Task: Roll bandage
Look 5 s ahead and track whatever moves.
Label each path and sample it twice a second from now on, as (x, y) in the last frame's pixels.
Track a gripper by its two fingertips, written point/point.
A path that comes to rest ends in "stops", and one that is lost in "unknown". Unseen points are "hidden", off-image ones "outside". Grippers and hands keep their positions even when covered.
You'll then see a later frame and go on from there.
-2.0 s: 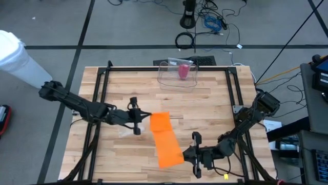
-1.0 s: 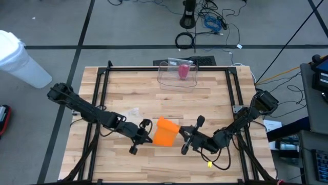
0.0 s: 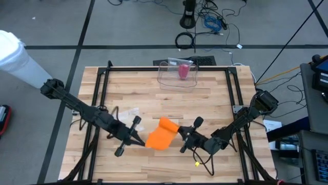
orange bandage: (162, 135) (160, 138) (162, 142) (163, 145) (165, 150) (167, 145) (166, 133) (164, 127) stops
robot's left gripper: (146, 147)/(146, 147) (151, 125)/(151, 125) (157, 119)/(157, 119) (159, 134)/(159, 134) (158, 132)/(156, 136) (159, 123)/(156, 133) (162, 122)/(158, 133) (167, 125)/(164, 136) (168, 125)/(168, 128) (167, 129)/(167, 129) (161, 136)/(161, 136)
robot's right gripper: (175, 125)/(175, 125) (170, 141)/(170, 141) (170, 150)/(170, 150) (172, 151)/(172, 150) (172, 151)/(172, 151) (173, 143)/(173, 142) (174, 130)/(174, 130) (172, 126)/(172, 126) (171, 128)/(171, 128) (171, 129)/(171, 129) (173, 123)/(173, 123)

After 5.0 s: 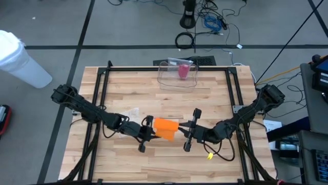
orange bandage: (166, 128) (165, 131) (166, 134) (166, 140) (167, 141) (167, 144) (170, 147) (169, 152) (167, 140) (166, 135) (165, 129)
robot's left gripper: (161, 136)/(161, 136) (155, 151)/(155, 151) (157, 152)/(157, 152) (156, 147)/(156, 147) (161, 132)/(161, 132) (164, 130)/(164, 130) (166, 129)/(164, 135) (165, 128)/(162, 138) (166, 131)/(163, 141) (168, 129)/(166, 137) (167, 135)/(167, 135)
robot's right gripper: (173, 123)/(173, 123) (176, 116)/(176, 116) (176, 119)/(176, 119) (176, 133)/(176, 133) (175, 144)/(175, 144) (175, 150)/(175, 150) (176, 151)/(176, 151) (175, 149)/(175, 149) (173, 138)/(173, 138) (170, 131)/(170, 131) (171, 128)/(171, 128)

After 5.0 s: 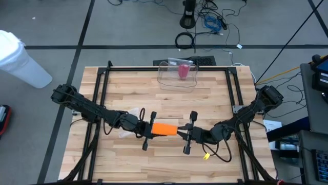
robot's left gripper: (167, 135)/(167, 135) (166, 135)/(166, 135) (165, 123)/(163, 131) (166, 122)/(164, 131) (165, 126)/(164, 127) (161, 138)/(161, 138) (161, 137)/(161, 137) (162, 132)/(162, 132) (158, 132)/(158, 132) (161, 127)/(161, 128) (162, 125)/(162, 126)

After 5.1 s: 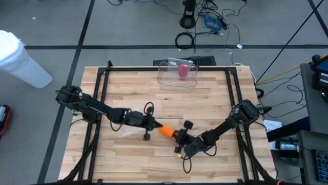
orange bandage: (167, 131) (170, 132) (167, 134) (162, 134) (162, 131) (163, 129) (163, 130) (164, 131) (164, 131) (162, 134) (161, 135)
robot's left gripper: (162, 126)/(162, 127) (163, 126)/(163, 127) (163, 127)/(163, 128) (158, 129)/(158, 130) (160, 127)/(160, 128) (160, 126)/(160, 127) (160, 124)/(160, 124) (160, 124)/(160, 124) (160, 125)/(160, 125) (160, 128)/(160, 128) (158, 137)/(158, 137)
robot's right gripper: (170, 131)/(171, 130) (172, 132)/(174, 127) (170, 133)/(170, 132) (164, 130)/(164, 130) (165, 126)/(165, 125) (166, 123)/(166, 123) (166, 127)/(167, 125) (168, 130)/(169, 128) (169, 128)/(171, 125) (167, 124)/(169, 120) (162, 132)/(163, 129)

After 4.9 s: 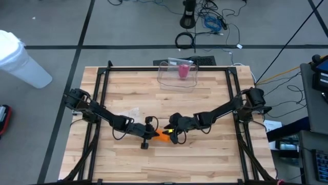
orange bandage: (161, 135) (160, 136) (160, 136) (159, 138) (158, 141) (157, 142) stops
robot's left gripper: (159, 135)/(159, 136) (156, 143)/(156, 144) (156, 141)/(156, 142) (156, 132)/(156, 132) (155, 135)/(155, 136) (154, 138)/(154, 139) (153, 138)/(152, 139) (153, 138)/(152, 139) (154, 133)/(153, 133) (146, 120)/(146, 121) (138, 113)/(138, 114)
robot's right gripper: (163, 132)/(164, 128) (162, 137)/(163, 133) (161, 137)/(162, 133) (161, 147)/(161, 142) (159, 148)/(160, 144) (159, 157)/(158, 152) (158, 142)/(158, 138) (156, 145)/(156, 141) (154, 142)/(154, 139) (150, 130)/(150, 126) (143, 129)/(144, 123)

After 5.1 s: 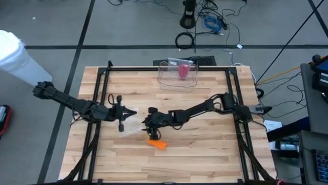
clear plastic bag: (131, 122) (131, 122) (133, 120) (143, 110) (150, 110) (158, 111) (166, 112) (167, 98) (164, 104) (153, 118) (154, 120)
robot's left gripper: (137, 113)/(137, 113) (135, 112)/(135, 113) (135, 112)/(135, 113) (133, 113)/(133, 114) (136, 122)/(136, 122) (143, 122)/(143, 122) (150, 122)/(150, 122) (150, 121)/(150, 121) (152, 112)/(153, 113) (151, 118)/(151, 120) (150, 115)/(150, 115)
robot's right gripper: (142, 129)/(142, 123) (138, 132)/(138, 126) (140, 124)/(140, 124) (149, 115)/(149, 115) (160, 115)/(160, 115) (172, 119)/(172, 119) (177, 112)/(177, 112) (182, 96)/(182, 96) (171, 108)/(171, 108) (165, 117)/(165, 117) (171, 120)/(171, 120)

